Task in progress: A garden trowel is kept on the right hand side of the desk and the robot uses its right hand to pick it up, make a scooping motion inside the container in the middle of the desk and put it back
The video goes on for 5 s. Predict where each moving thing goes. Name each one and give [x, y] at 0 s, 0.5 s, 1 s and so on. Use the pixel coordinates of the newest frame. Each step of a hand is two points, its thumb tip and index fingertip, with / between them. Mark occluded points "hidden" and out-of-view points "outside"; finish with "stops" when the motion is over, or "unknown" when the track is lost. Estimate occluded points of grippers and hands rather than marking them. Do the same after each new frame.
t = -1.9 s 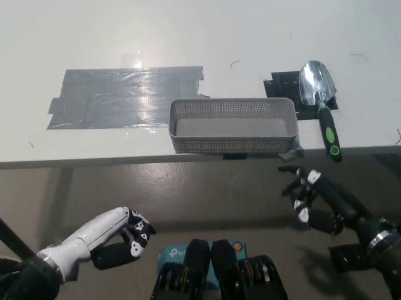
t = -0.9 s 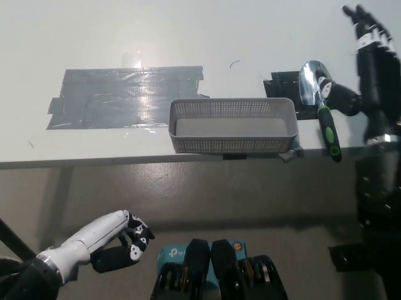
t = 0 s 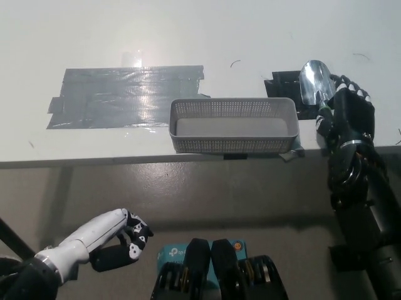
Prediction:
garden trowel with black and green handle: [321, 105] [319, 103] [316, 101] [321, 100] [324, 98] [324, 99] [328, 101] [344, 101] [351, 105] stops
left robot hand: [142, 236]/[153, 235] [142, 234]/[152, 234] [139, 238]/[150, 235] [137, 243]/[148, 245] [137, 248]/[148, 249] [134, 257]/[147, 254] [135, 264]/[149, 259] [136, 262]/[150, 256] [135, 266]/[149, 258] [134, 268]/[148, 261] [134, 269]/[148, 259]
right robot hand: [320, 115]/[331, 76] [313, 127]/[326, 101] [307, 122]/[326, 99] [311, 116]/[329, 93] [324, 113]/[333, 89] [332, 117]/[338, 93] [338, 116]/[344, 97] [354, 117]/[357, 96] [372, 89]/[371, 78] [376, 70]/[373, 62] [358, 100]/[355, 71]

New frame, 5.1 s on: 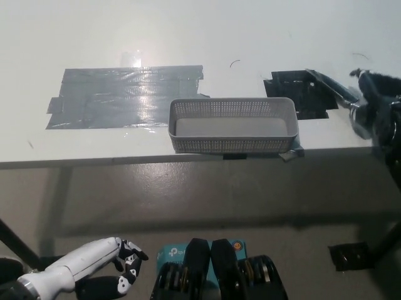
garden trowel with black and green handle: [352, 106] [354, 106] [352, 106] [344, 105] [346, 106] [344, 105] [343, 103] [342, 99] [337, 98] [336, 97] [335, 74]
left robot hand: [133, 269]/[148, 259] [132, 271]/[145, 262] [130, 271]/[144, 262] [131, 270]/[146, 260] [131, 271]/[145, 261] [131, 271]/[145, 262] [130, 272]/[145, 262] [130, 271]/[145, 261] [130, 273]/[145, 265] [132, 278]/[146, 272] [132, 290]/[146, 283]
right robot hand: [353, 108]/[351, 74] [361, 134]/[368, 99] [364, 137]/[389, 112] [356, 135]/[380, 111] [359, 134]/[381, 111] [359, 132]/[378, 113] [359, 126]/[374, 111] [360, 122]/[372, 107] [360, 123]/[368, 106] [357, 123]/[367, 105] [345, 109]/[360, 97]

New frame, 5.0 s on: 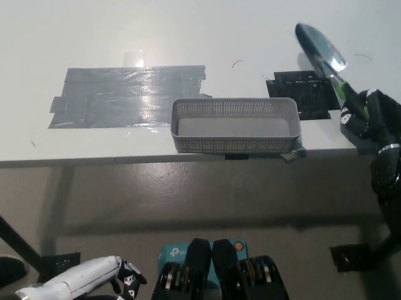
garden trowel with black and green handle: [335, 74] [345, 52] [334, 72] [298, 123] [302, 113] [308, 109] [331, 110] [335, 74] [336, 79] [337, 82] [320, 85]
right robot hand: [345, 109]/[360, 97] [369, 86]/[380, 67] [381, 92]/[377, 69] [347, 123]/[338, 95] [355, 107]/[337, 80] [361, 99]/[346, 76] [384, 93]/[369, 71] [390, 64]/[382, 45] [391, 67]/[382, 45] [389, 66]/[378, 45] [370, 67]/[359, 47]

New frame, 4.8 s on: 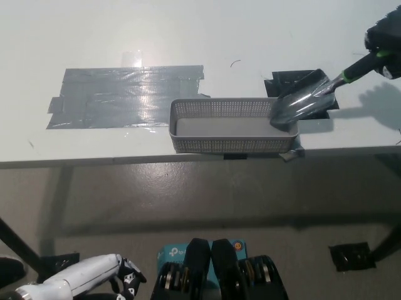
garden trowel with black and green handle: [328, 86] [306, 84] [296, 99] [278, 111] [251, 114] [232, 115] [252, 108] [264, 95] [270, 90] [290, 56] [302, 26]
left robot hand: [132, 288]/[146, 281] [135, 281]/[149, 273] [135, 274]/[151, 264] [136, 272]/[151, 263] [139, 273]/[154, 264] [143, 275]/[157, 267] [143, 277]/[158, 269] [145, 282]/[157, 273] [145, 289]/[156, 279] [143, 296]/[156, 286] [143, 299]/[155, 293]
right robot hand: [379, 68]/[369, 47] [356, 66]/[343, 45] [343, 85]/[334, 65] [328, 112]/[315, 95] [300, 119]/[287, 103] [277, 118]/[266, 102] [295, 120]/[296, 100] [291, 120]/[301, 102] [294, 118]/[305, 100] [319, 84]/[323, 65] [331, 53]/[338, 32]

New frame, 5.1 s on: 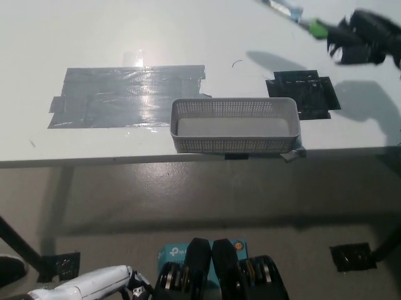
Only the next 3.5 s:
garden trowel with black and green handle: [303, 22] [311, 96] [313, 95] [312, 96] [313, 101] [317, 103] stops
left robot hand: [143, 299]/[155, 294] [142, 299]/[154, 296] [136, 299]/[149, 299] stops
right robot hand: [331, 48]/[340, 27] [336, 115]/[343, 95] [340, 114]/[347, 94] [337, 117]/[342, 94] [338, 123]/[335, 86] [349, 103]/[341, 62] [318, 138]/[325, 104] [281, 197]/[275, 169]

